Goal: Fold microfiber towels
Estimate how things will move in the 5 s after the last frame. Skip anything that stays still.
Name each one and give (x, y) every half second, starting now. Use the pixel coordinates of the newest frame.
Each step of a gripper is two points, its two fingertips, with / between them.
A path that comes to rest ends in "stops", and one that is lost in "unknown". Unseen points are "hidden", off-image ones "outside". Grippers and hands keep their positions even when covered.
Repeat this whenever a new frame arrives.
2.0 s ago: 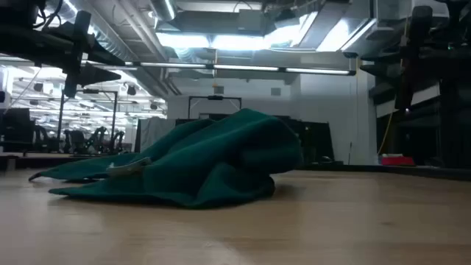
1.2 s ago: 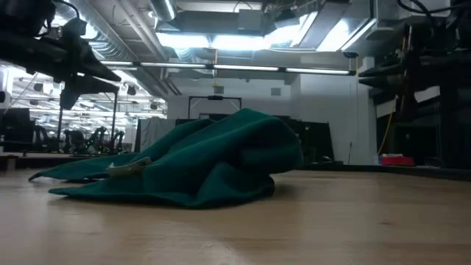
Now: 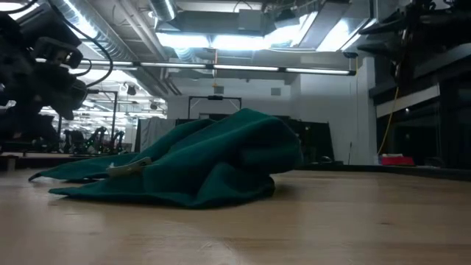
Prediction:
teal microfiber towel: (200, 162) (200, 162) (200, 162) (200, 162) (205, 161) (212, 159) (202, 148) (190, 133) (189, 124) (210, 119) (257, 101)
robot's left gripper: (55, 144)/(68, 124) (32, 163)/(50, 147) (50, 183)/(69, 164) (45, 184)/(64, 163) (94, 154)/(94, 154) (148, 129)/(148, 129) (177, 74)/(177, 74) (198, 37)/(198, 37) (200, 39)/(200, 39) (239, 26)/(239, 26) (247, 8)/(247, 8)
robot's right gripper: (357, 34)/(356, 47) (357, 28)/(355, 43) (357, 19)/(355, 33) (358, 17)/(355, 32) (357, 19)/(354, 34) (329, 21)/(326, 38) (266, 7)/(265, 25) outside/(254, 10) outside/(255, 9) outside/(254, 16) (253, 3)/(253, 20)

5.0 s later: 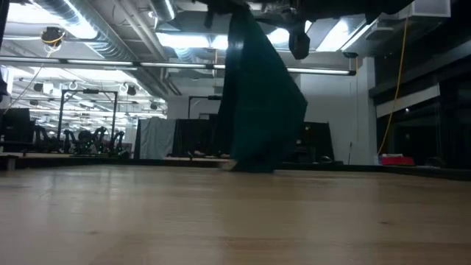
teal microfiber towel: (257, 101) (188, 98) (119, 95) (100, 105) (190, 120) (259, 124) (256, 130) (253, 135) (254, 143) (255, 152) (257, 160)
robot's left gripper: (247, 8)/(247, 8) outside outside outside outside outside (240, 5)/outside (221, 35)/(223, 19) outside (195, 99)/(198, 94) (198, 139)/(203, 132)
robot's right gripper: (253, 3)/(253, 20) (253, 5)/(253, 21) (253, 5)/(253, 21) (253, 2)/(253, 18) outside/(253, 9) outside/(255, 6) (258, 1)/(257, 17) (259, 18)/(259, 25) (261, 13)/(260, 32) (260, 9)/(260, 24) (260, 7)/(259, 23)

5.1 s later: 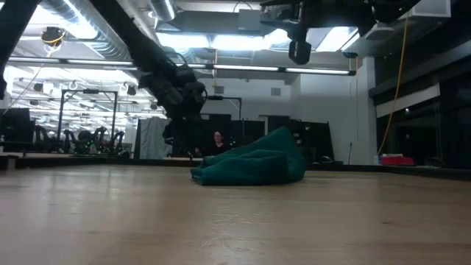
robot's left gripper: (201, 140)/(206, 133) (188, 169)/(195, 162) (205, 169)/(212, 162) (201, 172)/(208, 167) (213, 172)/(219, 166) (220, 171)/(224, 168) (221, 170)/(226, 166) (223, 170)/(228, 167) (215, 175)/(221, 171) stops
robot's right gripper: (259, 7)/(259, 22) (259, 2)/(258, 18) (258, 0)/(258, 14) outside/(258, 13) (259, 2)/(258, 17) (260, 2)/(259, 15) (260, 1)/(258, 16) (260, 1)/(258, 14) (263, 32)/(264, 45) (291, 99)/(299, 111) (276, 120)/(284, 130)

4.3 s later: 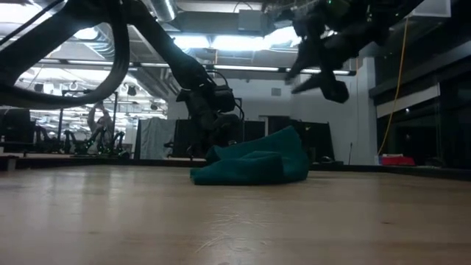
teal microfiber towel: (260, 160) (260, 160) (260, 160) (259, 161) (257, 159) (260, 149) (253, 140) (219, 144) (189, 146) (178, 147) (178, 147)
robot's left gripper: (214, 176)/(221, 172) (215, 176)/(220, 173) (215, 175)/(220, 172) (216, 174)/(221, 171) (219, 174)/(223, 171) (224, 135)/(224, 135) (205, 46)/(205, 46) (191, 14)/(191, 14) (191, 14)/(191, 14) (164, 46)/(164, 46) (131, 102)/(133, 95)
robot's right gripper: (285, 81)/(292, 94) (282, 116)/(291, 126) (286, 122)/(297, 134) (292, 129)/(304, 140) (272, 131)/(275, 134) (266, 93)/(266, 93) (271, 67)/(271, 67) (208, 87)/(208, 87) (155, 85)/(163, 106) (206, 91)/(215, 104) (218, 115)/(224, 124)

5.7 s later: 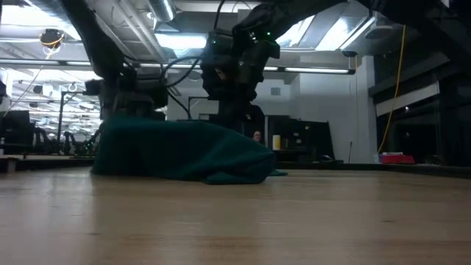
teal microfiber towel: (178, 149) (189, 152) (176, 158) (171, 160) (171, 160) (171, 160) (171, 160) (180, 158) (198, 156) (223, 146) (242, 132)
robot's left gripper: (131, 177)/(133, 172) (128, 189)/(128, 189) (132, 168)/(134, 165) (130, 168)/(135, 165) (143, 156)/(148, 152) (148, 149)/(153, 145) (148, 149)/(152, 144) (146, 150)/(150, 146) (151, 149)/(156, 143) (166, 139)/(170, 134) (173, 128)/(177, 122)
robot's right gripper: (220, 133)/(220, 133) (236, 145)/(236, 145) (232, 111)/(235, 116) (271, 140)/(279, 148) (275, 152)/(283, 160) (263, 166)/(272, 176) (261, 174)/(262, 175) (260, 164)/(260, 164) (252, 128)/(252, 128) (255, 76)/(255, 76) (271, 39)/(271, 40)

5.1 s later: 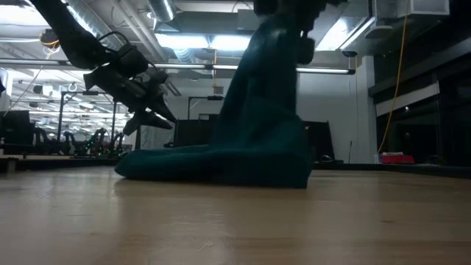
teal microfiber towel: (246, 129) (286, 150) (233, 116) (206, 101) (215, 104) (219, 92) (181, 105) (241, 162) (248, 158) (254, 155) (254, 155)
robot's left gripper: (172, 128)/(176, 122) (174, 125)/(178, 119) (183, 112)/(186, 105) (193, 90)/(195, 83) (197, 89)/(198, 81) (196, 90)/(197, 83) (196, 89)/(197, 81) (195, 89)/(197, 82) (198, 93)/(199, 84) (232, 114)/(234, 102) (228, 148)/(231, 134)
robot's right gripper: (282, 19)/(282, 19) (353, 90)/(353, 90) outside outside outside outside outside (342, 15)/(342, 15) (303, 36)/(303, 36) (289, 32)/(289, 32) (284, 29)/(284, 29)

